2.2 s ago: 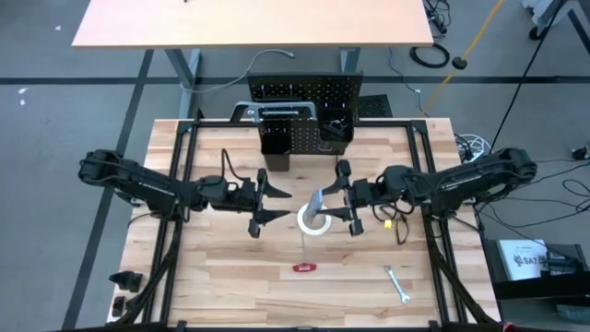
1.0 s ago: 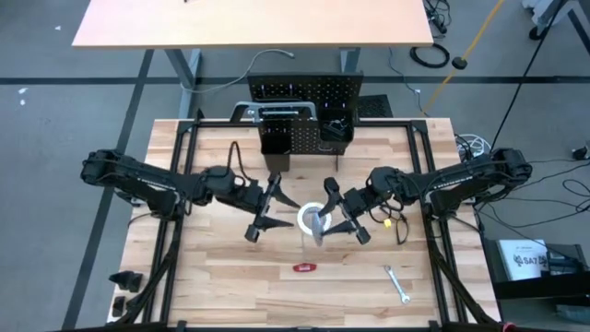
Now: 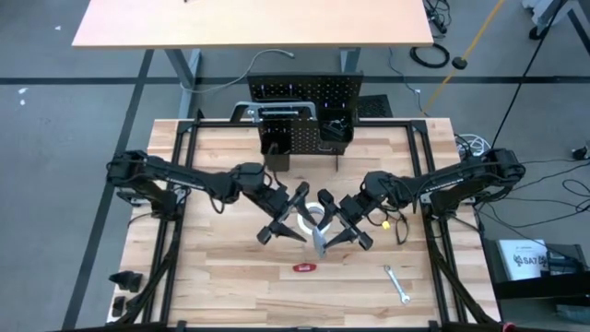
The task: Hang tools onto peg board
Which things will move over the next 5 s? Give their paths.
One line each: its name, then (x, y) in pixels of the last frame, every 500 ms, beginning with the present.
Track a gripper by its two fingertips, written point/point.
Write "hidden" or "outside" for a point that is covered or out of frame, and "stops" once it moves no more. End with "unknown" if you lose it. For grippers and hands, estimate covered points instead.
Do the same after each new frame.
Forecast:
gray plastic case: (319, 243) (318, 241) (315, 237) (315, 241) (312, 243) (302, 230) (290, 201) (281, 170) (275, 147) (270, 129) (271, 132)
robot's left gripper: (318, 228)/(306, 242) (321, 231)/(309, 245) (324, 232)/(313, 245) (319, 238)/(316, 241) (318, 238)/(316, 241) (306, 229)/(303, 233) (293, 197)/(292, 201) (284, 156)/(283, 160) (277, 124)/(277, 128) (274, 117)/(274, 120) (275, 123)/(275, 126)
robot's right gripper: (323, 245)/(314, 235) (322, 243)/(313, 232) (320, 238)/(312, 228) (321, 240)/(313, 229) (321, 238)/(312, 228) (318, 223)/(313, 212) (315, 213)/(313, 203) (318, 212)/(318, 211) (317, 216)/(317, 216) stops

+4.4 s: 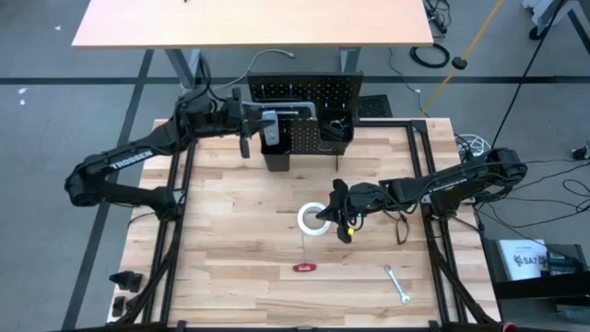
gray plastic case: (270, 128) (271, 131) (272, 134) (271, 140) (271, 145) (270, 151) stops
hacksaw with black handle: (275, 113) (268, 115) (261, 117) stops
robot's left gripper: (274, 117)/(275, 121) (274, 122)/(275, 125) (275, 124)/(275, 127) (278, 128)/(279, 130) (280, 126)/(281, 133) (277, 122)/(279, 133) (255, 117)/(259, 128) (242, 115)/(248, 125) (244, 116)/(249, 126) (246, 117)/(251, 127) (249, 121)/(250, 122)

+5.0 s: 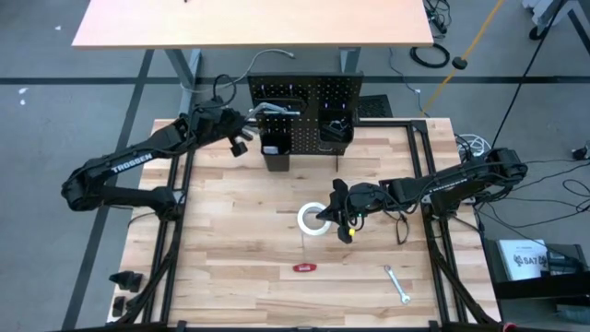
hacksaw with black handle: (260, 119) (261, 118) (261, 118) (258, 120) (249, 132) (242, 144) (240, 179) (238, 205) (237, 223) (236, 241) (237, 250)
robot's left gripper: (249, 121)/(250, 122) (251, 120)/(251, 121) (249, 119)/(249, 121) (248, 120)/(249, 121) (237, 133)/(238, 135) (233, 143)/(234, 145) (232, 177)/(232, 178) (229, 202)/(229, 203) (224, 221)/(224, 222) (228, 236)/(228, 237) (234, 245)/(234, 246)

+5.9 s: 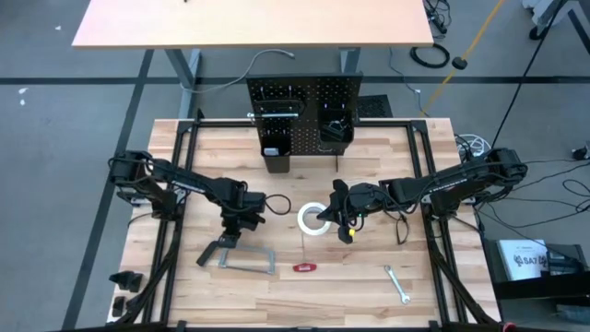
robot's left gripper: (236, 240)/(234, 244) (243, 237)/(241, 241) (283, 235)/(280, 240) (291, 198)/(291, 204) (289, 232)/(285, 237) (298, 249)/(293, 254) (304, 257)/(299, 261) (306, 254)/(301, 256) (303, 253)/(298, 254) (299, 253)/(299, 253) (302, 246)/(302, 246)
robot's right gripper: (317, 218)/(317, 218) (317, 218)/(317, 218) (323, 219)/(323, 219) (333, 220)/(333, 220) (332, 214)/(332, 214) stops

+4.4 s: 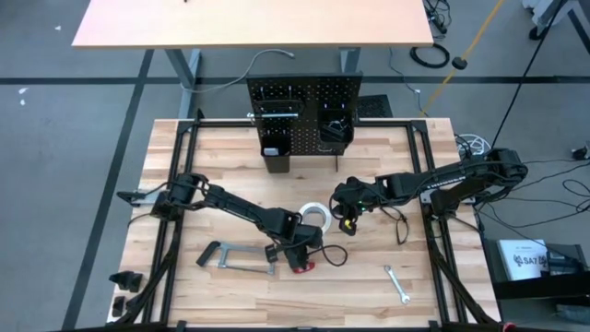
red T-handle hex key: (302, 261) (304, 257) (300, 247) (291, 234) (286, 224) (286, 221) (284, 225) (283, 226) (283, 225) (284, 220) (286, 207)
robot's left gripper: (299, 253)/(299, 253) (302, 248)/(302, 248) (295, 237)/(295, 237) (282, 228)/(282, 228) (284, 221)/(284, 221) (281, 227)/(281, 227) (281, 227)/(281, 227) (279, 231)/(279, 231) (280, 226)/(280, 226) (279, 228)/(279, 229) (278, 220)/(274, 227)
robot's right gripper: (332, 212)/(332, 212) (332, 212)/(332, 212) (336, 212)/(336, 212) (330, 214)/(330, 214) (321, 215)/(321, 215) (311, 214)/(311, 213) (302, 217)/(298, 202) (295, 227)/(288, 208) (288, 230)/(281, 213) (285, 223)/(283, 217) (287, 221)/(285, 217)

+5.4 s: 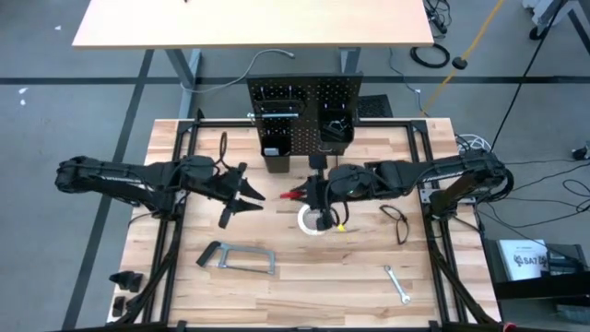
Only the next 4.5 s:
red T-handle hex key: (288, 196) (293, 155) (294, 134) (288, 130) (282, 131) (276, 132) (274, 136) (274, 142) (275, 147) (275, 147)
robot's right gripper: (291, 197)/(291, 193) (298, 153)/(299, 149) (301, 136)/(303, 132) (289, 132)/(291, 129) (284, 126)/(285, 122) (281, 135)/(282, 132) (282, 134)/(284, 131) (280, 133)/(282, 128) (280, 133)/(282, 128) (286, 141)/(287, 137)

